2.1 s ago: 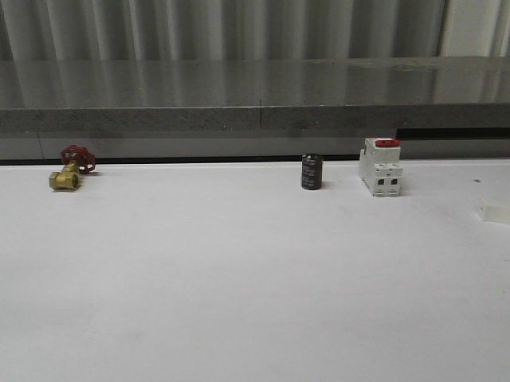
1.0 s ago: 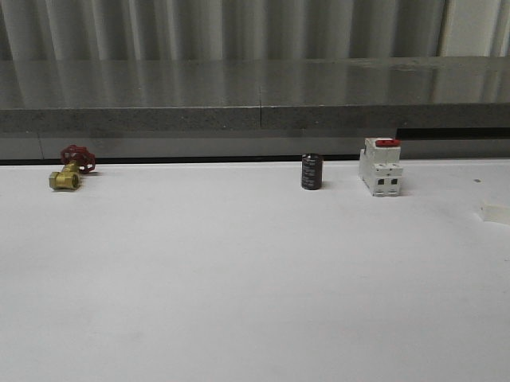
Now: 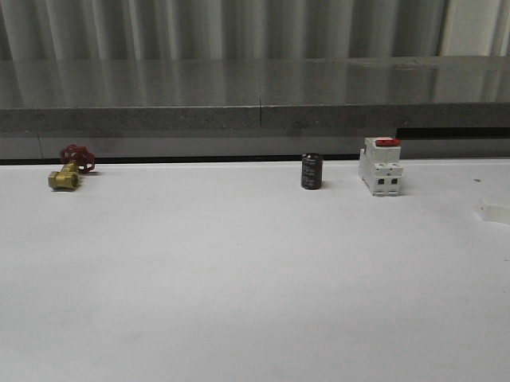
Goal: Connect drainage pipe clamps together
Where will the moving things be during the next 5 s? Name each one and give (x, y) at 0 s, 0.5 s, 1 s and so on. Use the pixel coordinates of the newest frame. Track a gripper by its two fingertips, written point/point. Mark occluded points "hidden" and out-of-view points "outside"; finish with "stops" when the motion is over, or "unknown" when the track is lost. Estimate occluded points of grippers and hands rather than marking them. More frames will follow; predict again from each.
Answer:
white half-ring pipe clamp: hidden hidden hidden (69, 192) (122, 220) (135, 230) (135, 235) stops
robot's left gripper: outside outside outside (7, 205)/(21, 202) (104, 238)/(117, 235) (98, 229)/(128, 222) (42, 104)/(42, 104) outside outside stops

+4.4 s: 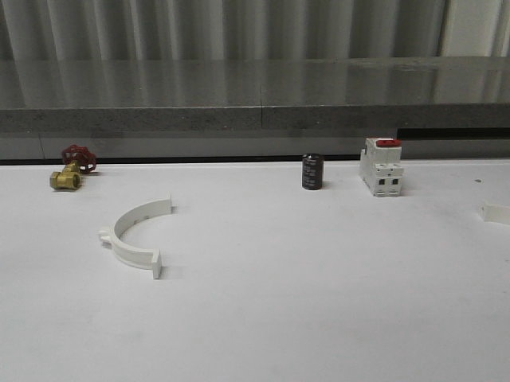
white half-ring pipe clamp: (496, 212) (496, 212) (496, 212) (497, 207) (478, 189) (371, 196) (266, 217) (240, 224) (213, 231) (200, 235) (196, 236)
robot's right gripper: outside outside outside outside outside (392, 193)/(414, 196) (271, 213)/(290, 216) (241, 223)/(258, 224) (226, 227)/(243, 229) (220, 230)/(237, 232) (209, 229)/(237, 232)

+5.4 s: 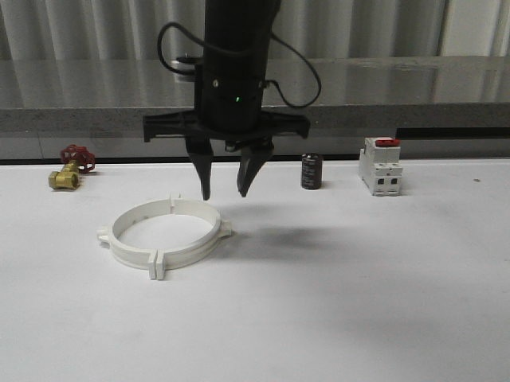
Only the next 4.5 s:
robot's right gripper: (206, 195)/(237, 194) (301, 120)/(301, 120) (431, 70)/(431, 70) outside outside stops

